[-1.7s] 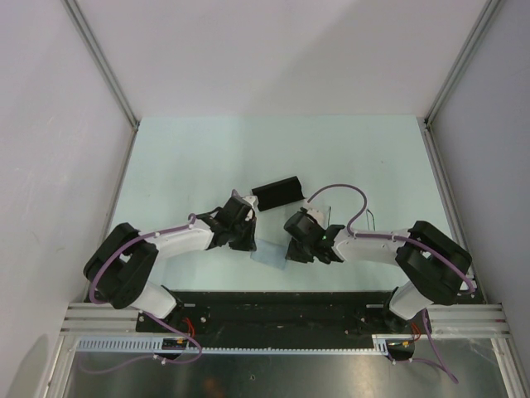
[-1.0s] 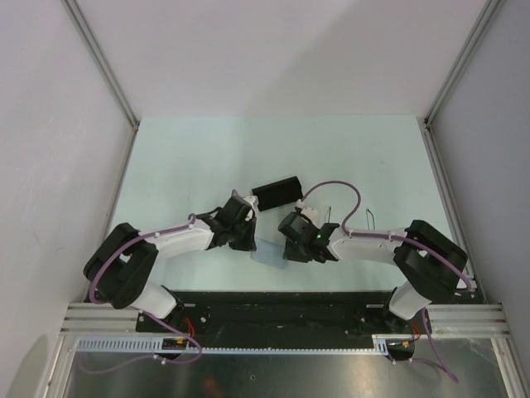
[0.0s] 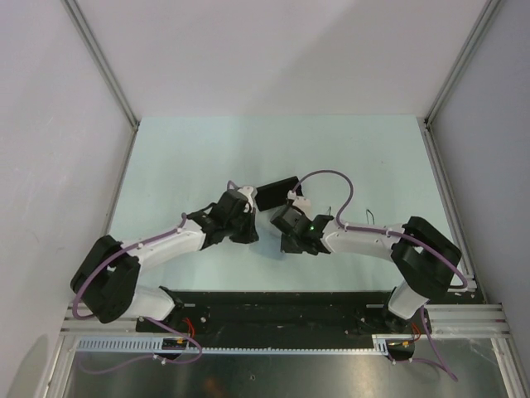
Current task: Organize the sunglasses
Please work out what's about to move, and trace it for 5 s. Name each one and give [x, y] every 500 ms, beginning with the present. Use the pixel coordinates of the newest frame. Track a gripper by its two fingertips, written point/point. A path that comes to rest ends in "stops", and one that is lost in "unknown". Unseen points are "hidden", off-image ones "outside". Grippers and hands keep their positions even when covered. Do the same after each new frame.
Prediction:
light blue cleaning cloth: [269, 245] [274, 226] [279, 206] [282, 192] [281, 190] [280, 189] stops
robot's left gripper: [258, 238]/[258, 238] [262, 218]/[262, 218] [268, 198]/[268, 198] [267, 191]/[267, 191] [264, 192]/[264, 192] [263, 192]/[263, 192] [263, 190]/[263, 190] [261, 190]/[265, 190] [257, 188]/[266, 187] stops
robot's right gripper: [285, 247]/[285, 247] [289, 225]/[289, 225] [296, 190]/[296, 190] [295, 186]/[295, 186] [291, 182]/[291, 182] stops

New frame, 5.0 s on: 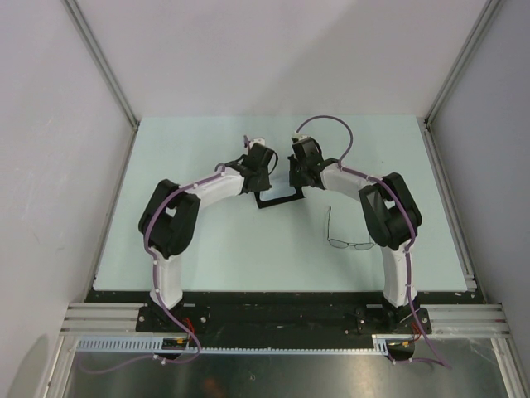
robot's left gripper: [259, 185]/[264, 185] [260, 185]/[262, 185] [257, 189]/[260, 188] [257, 184]/[259, 183] [260, 183]/[262, 183] [264, 191]/[265, 191] [262, 191]/[263, 191] [261, 193]/[262, 193] [261, 193]/[262, 193] [258, 179]/[261, 179] [248, 175]/[253, 174]
robot's right gripper: [292, 182]/[292, 182] [292, 182]/[292, 182] [292, 182]/[292, 182] [291, 181]/[296, 181] [290, 173]/[290, 173] [288, 180]/[289, 180] [288, 184]/[291, 184] [289, 186]/[292, 186] [288, 186]/[293, 186] [284, 179]/[290, 178] [279, 184]/[284, 183]

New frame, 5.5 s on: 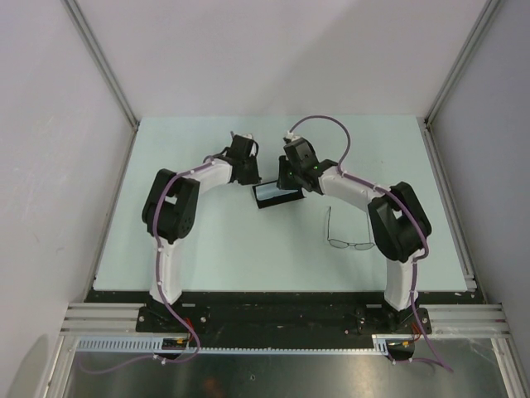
light blue cleaning cloth: [277, 191] [278, 198] [281, 206] [284, 208] [285, 209] stops
black glasses case: [278, 193] [281, 200] [284, 206] [287, 209] stops
robot's left gripper: [257, 182]/[259, 182] [258, 195]/[258, 195] [262, 210]/[263, 210] [268, 218]/[268, 218] stops
robot's right gripper: [279, 185]/[283, 185] [284, 191]/[288, 191] [282, 202]/[282, 202] [282, 213]/[282, 213] [280, 215]/[280, 215] [282, 217]/[282, 217] [280, 219]/[280, 219] [279, 222]/[279, 222] [278, 224]/[278, 224] [281, 216]/[284, 217] [287, 206]/[287, 206]

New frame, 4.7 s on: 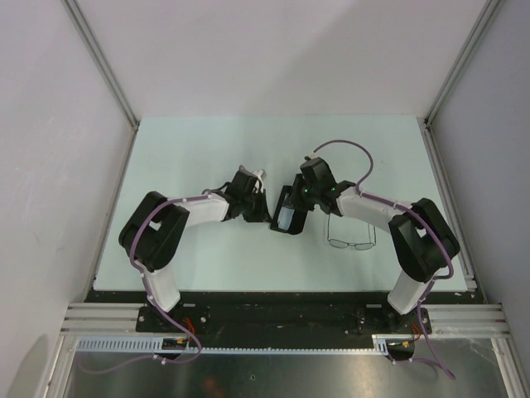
robot's left gripper: [271, 220]/[271, 220] [271, 220]/[271, 220] [271, 220]/[271, 220] [271, 219]/[272, 219] [271, 219]/[272, 219] [271, 219]/[272, 219] [271, 219]/[272, 219] [270, 217]/[270, 217] [268, 214]/[269, 214] [268, 214]/[269, 214] [265, 211]/[269, 211]
robot's right gripper: [284, 205]/[286, 206] [287, 209]/[287, 209] [283, 217]/[283, 217] [280, 220]/[280, 220] [279, 220]/[279, 220] [282, 216]/[284, 217] [291, 204]/[291, 204] [289, 201]/[289, 201] [288, 198]/[288, 198] [283, 195]/[283, 195] [289, 185]/[292, 186]

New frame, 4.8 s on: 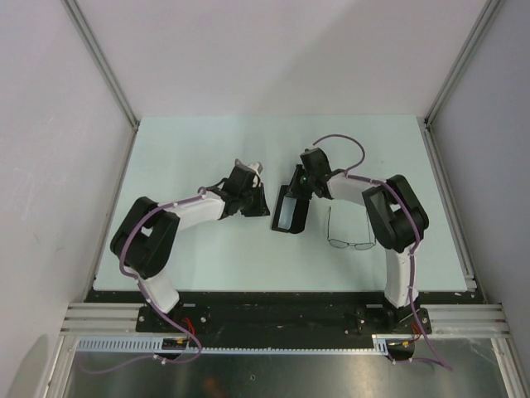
wire-frame glasses: [351, 232] [351, 232] [351, 232] [350, 232] [348, 229] [346, 221] [346, 204] [341, 177] [327, 171] [305, 188] [283, 209]
robot's left gripper: [267, 213]/[269, 213] [262, 206]/[273, 205] [253, 198]/[276, 198] [248, 193]/[271, 194] [245, 193]/[268, 193] [245, 193]/[268, 193] [247, 194]/[270, 195] [253, 187]/[273, 191] [254, 175]/[271, 187] [260, 189]/[265, 217] [263, 199]/[262, 232]
robot's right gripper: [286, 193]/[287, 194] [300, 173]/[306, 175] [349, 170]/[376, 182] [366, 214]/[383, 224] [364, 223]/[371, 227] [366, 224]/[366, 224] [369, 206]/[369, 206] [365, 174]/[365, 174] [355, 162]/[355, 162] [328, 172]/[328, 172] [307, 183]/[307, 183]

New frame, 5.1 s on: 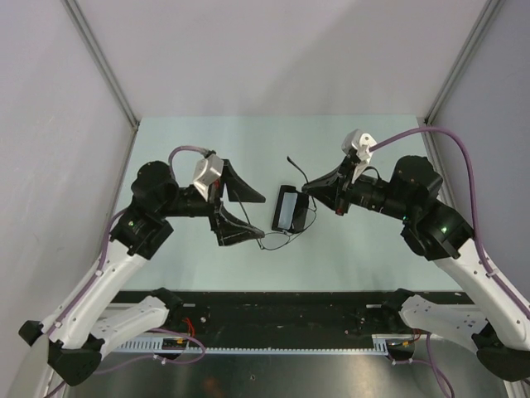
wire-frame glasses: [277, 213] [264, 217] [261, 218] [267, 214] [275, 208] [280, 207] [277, 216] [274, 222] [277, 225] [274, 230] [277, 231]
robot's left gripper: [266, 200]/[265, 232] [278, 209]/[275, 237] [278, 208]/[276, 237] [263, 189]/[270, 220] [252, 181]/[262, 213] [258, 204]/[255, 242] [267, 215]/[256, 253] [271, 214]/[261, 250] [275, 214]/[266, 248] [278, 214]/[270, 247] [269, 200]/[269, 234]
robot's right gripper: [303, 186]/[303, 186] [284, 192]/[284, 192] [275, 194]/[275, 194] [285, 185]/[285, 185] [299, 174]/[299, 174] [313, 182]/[313, 182] [301, 186]/[301, 186] [297, 188]/[297, 188] [293, 197]/[293, 197] [281, 197]/[281, 197] [284, 194]/[284, 194]

